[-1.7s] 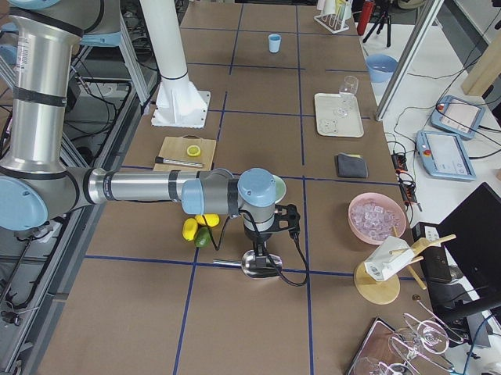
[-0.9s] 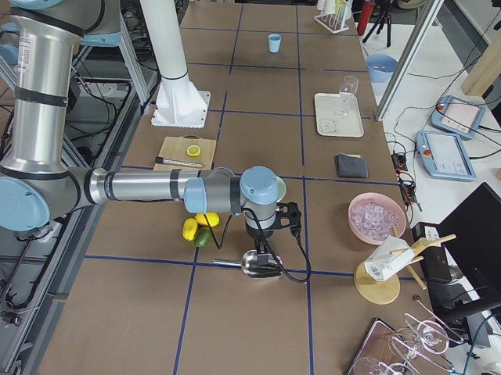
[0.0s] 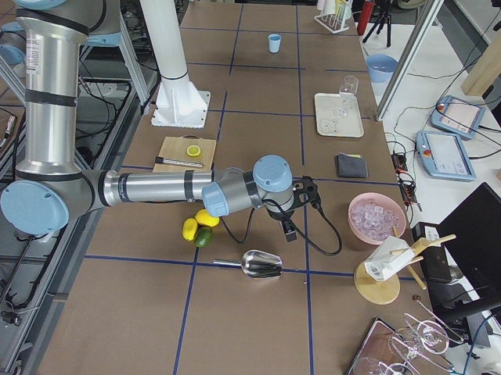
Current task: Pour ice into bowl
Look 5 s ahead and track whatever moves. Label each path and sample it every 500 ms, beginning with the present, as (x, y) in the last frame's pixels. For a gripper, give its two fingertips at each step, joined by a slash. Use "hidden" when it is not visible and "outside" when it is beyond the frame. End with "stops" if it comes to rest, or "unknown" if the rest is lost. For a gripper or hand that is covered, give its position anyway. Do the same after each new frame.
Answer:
light green bowl: (270, 191) (270, 191) (270, 191) (270, 191) (273, 182) (279, 168) (281, 148) (278, 117) (275, 87) stops
robot's right gripper: (280, 209)/(290, 234) (277, 186)/(287, 207) (272, 182)/(279, 201) (270, 191)/(275, 206) (272, 198)/(273, 202) (277, 190)/(278, 191) (287, 151)/(287, 152) (281, 114)/(281, 115) (274, 94)/(274, 95) (273, 89)/(273, 92) (283, 80)/(282, 91)

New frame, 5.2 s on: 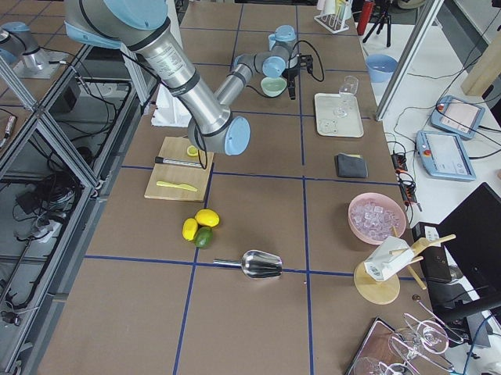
robot's left gripper: outside outside outside outside/(289, 5) (288, 16)/(283, 23) (275, 25)/(273, 31) (269, 32)/(267, 39) (268, 34)/(267, 41) (271, 41)/(270, 48) stops
robot's right gripper: (292, 86)/(293, 99) (308, 125)/(316, 141) (306, 180)/(319, 199) (286, 220)/(298, 245) (279, 226)/(289, 252) (278, 227)/(287, 254) (278, 228)/(287, 254) (277, 229)/(287, 255) (279, 228)/(288, 254) stops

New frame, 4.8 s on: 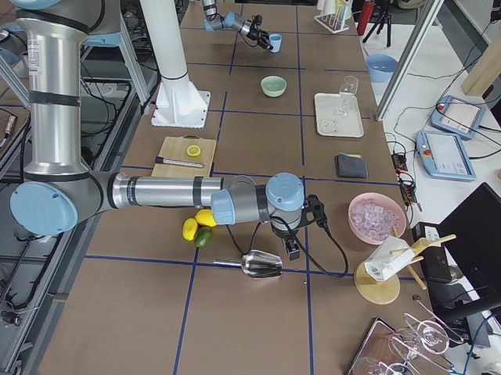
light blue cup: (274, 43) (274, 43) (275, 43) (275, 43) (275, 43) (276, 43) (278, 40) (279, 38) (281, 46) (283, 52) (283, 56)
robot's left gripper: (271, 44)/(271, 51) (273, 43)/(272, 50) (274, 43)/(274, 50) (275, 43)/(275, 50) (276, 44)/(276, 51) (277, 45)/(277, 50) (280, 40)/(278, 46) (283, 37)/(280, 46) (287, 47)/(283, 57) (290, 53)/(285, 64) (290, 55)/(285, 66)
robot's right gripper: (281, 227)/(290, 253) (281, 227)/(291, 253) (281, 226)/(291, 252) (282, 226)/(293, 252) (283, 226)/(293, 251) (283, 225)/(293, 251) (282, 227)/(292, 253) (279, 230)/(288, 256) (273, 236)/(281, 263) (271, 238)/(279, 265) (270, 239)/(277, 267)

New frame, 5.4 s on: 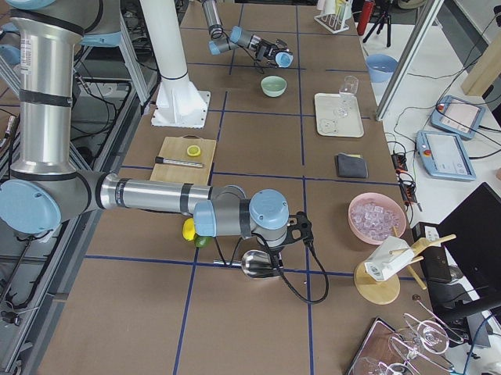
light blue cup: (283, 59) (280, 62) (279, 64) (279, 64) (279, 65) (279, 62) (279, 59) (279, 56) (277, 57) (276, 57) (278, 48)
robot's left gripper: (290, 57)/(285, 68) (286, 61)/(281, 71) (284, 63)/(280, 71) (284, 64)/(281, 71) (284, 65)/(281, 70) (284, 64)/(281, 69) (285, 58)/(282, 65) (285, 53)/(281, 65) (282, 58)/(276, 68) (281, 61)/(277, 66) (284, 48)/(282, 53)

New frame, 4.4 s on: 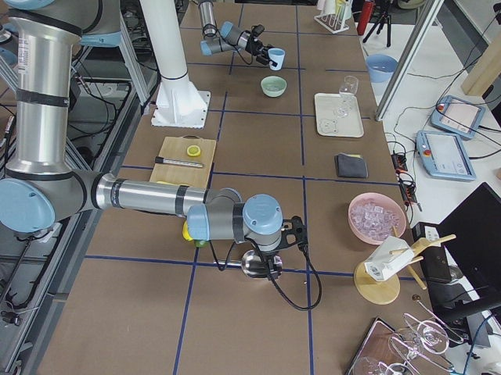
light blue cup: (276, 59) (277, 50) (279, 41) (280, 34) (280, 35) (279, 36) (279, 38) (279, 41) stops
robot's left gripper: (281, 61)/(276, 67) (283, 52)/(281, 57) (283, 38)/(283, 42) (282, 36)/(282, 41) (281, 37)/(281, 43) (281, 38)/(281, 44) (280, 40)/(280, 45) (279, 39)/(279, 46) (279, 37)/(279, 45) (280, 29)/(278, 37) (290, 17)/(285, 26)

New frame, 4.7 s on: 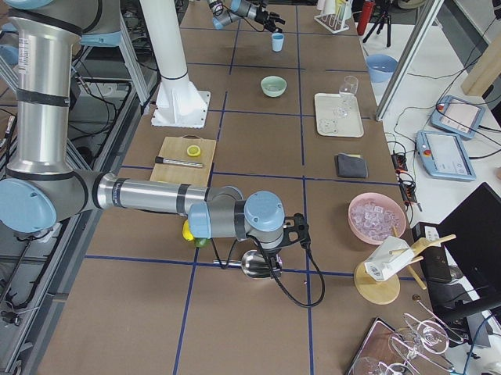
robot's left gripper: (283, 26)/(280, 34) (294, 9)/(288, 20) outside outside outside outside outside stops
robot's right gripper: (268, 242)/(274, 270) (272, 236)/(280, 264) (279, 226)/(288, 253) (284, 209)/(298, 233) (287, 163)/(299, 185) (289, 117)/(297, 137) (282, 89)/(287, 107) (274, 74)/(277, 89) (277, 77)/(278, 90) (277, 87)/(278, 97) (275, 93)/(275, 95)

